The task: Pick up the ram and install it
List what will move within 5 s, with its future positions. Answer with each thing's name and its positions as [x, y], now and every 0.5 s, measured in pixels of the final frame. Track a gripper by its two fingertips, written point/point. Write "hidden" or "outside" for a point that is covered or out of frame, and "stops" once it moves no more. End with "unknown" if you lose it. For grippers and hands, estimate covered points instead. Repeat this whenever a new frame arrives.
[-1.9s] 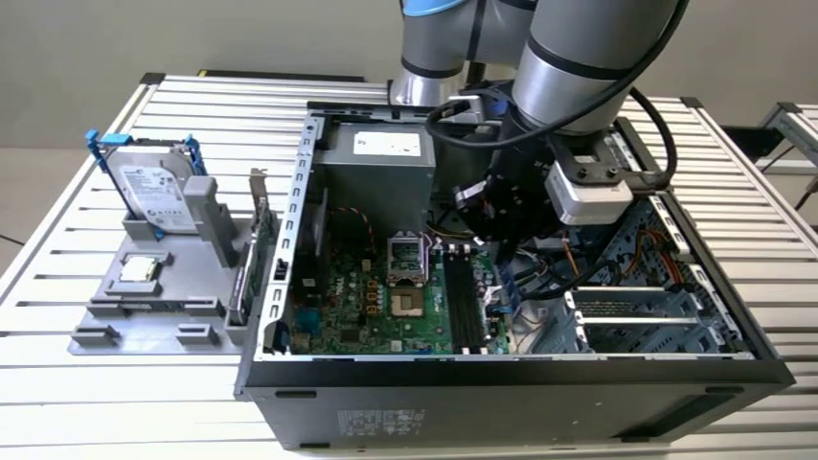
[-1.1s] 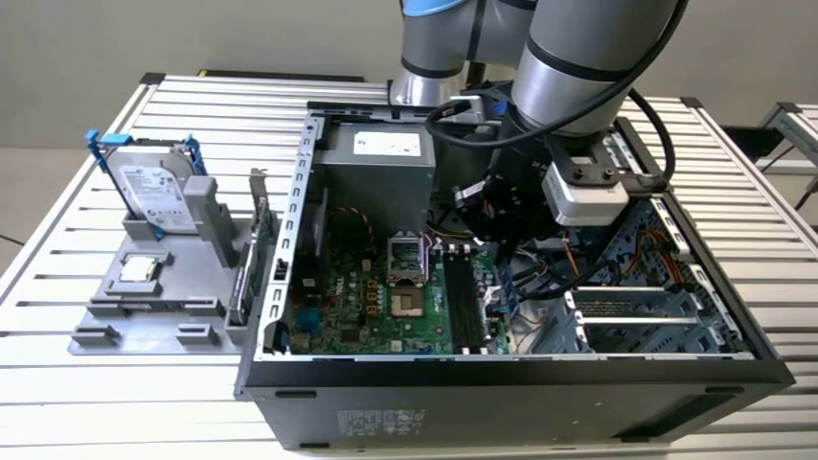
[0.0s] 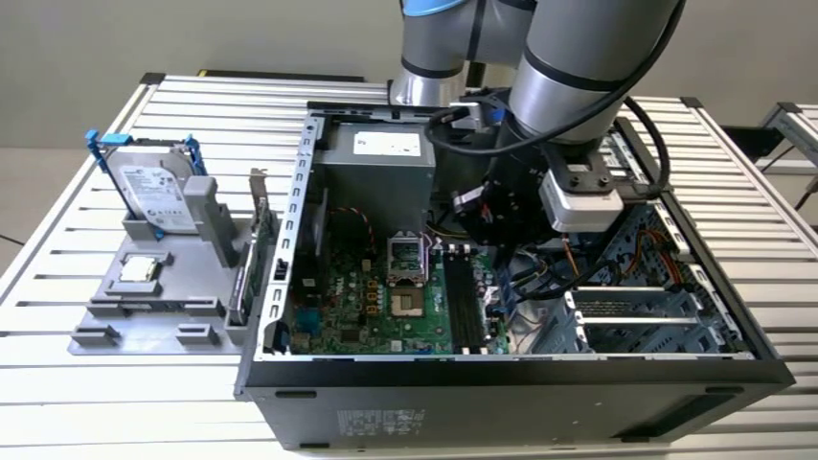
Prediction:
RAM stick: [504, 286] [501, 290] [499, 292] [497, 293] [495, 293] [493, 295] [492, 297] [490, 298] stops
gripper: [498, 262]/[498, 262] [496, 265]/[496, 265] [494, 267]/[494, 267] [493, 269]/[493, 269] [491, 270]/[491, 270] [490, 271]/[490, 271] [488, 272]/[488, 272] [486, 275]/[486, 275] stops

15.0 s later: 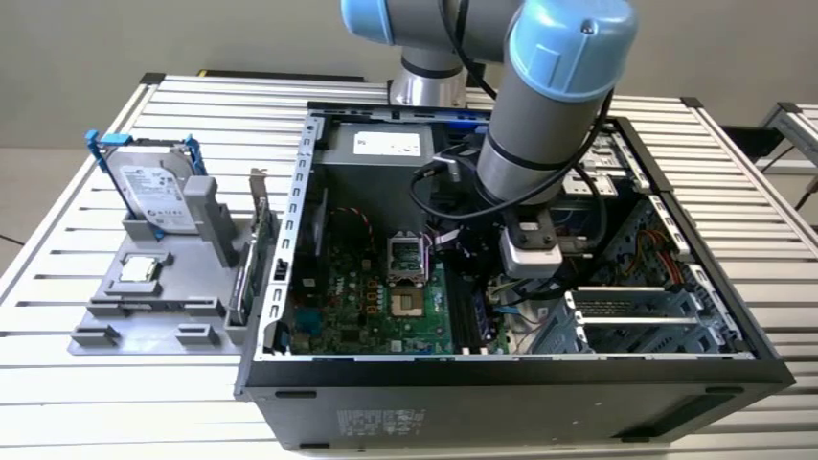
gripper: [476, 288]/[476, 288] [475, 288]/[475, 288] [475, 288]/[475, 288] [463, 286]/[489, 286] [443, 282]/[512, 282] [443, 282]/[512, 282] [445, 275]/[515, 275] [447, 266]/[519, 267] [447, 266]/[519, 266] [447, 266]/[519, 266] [481, 272]/[481, 272]

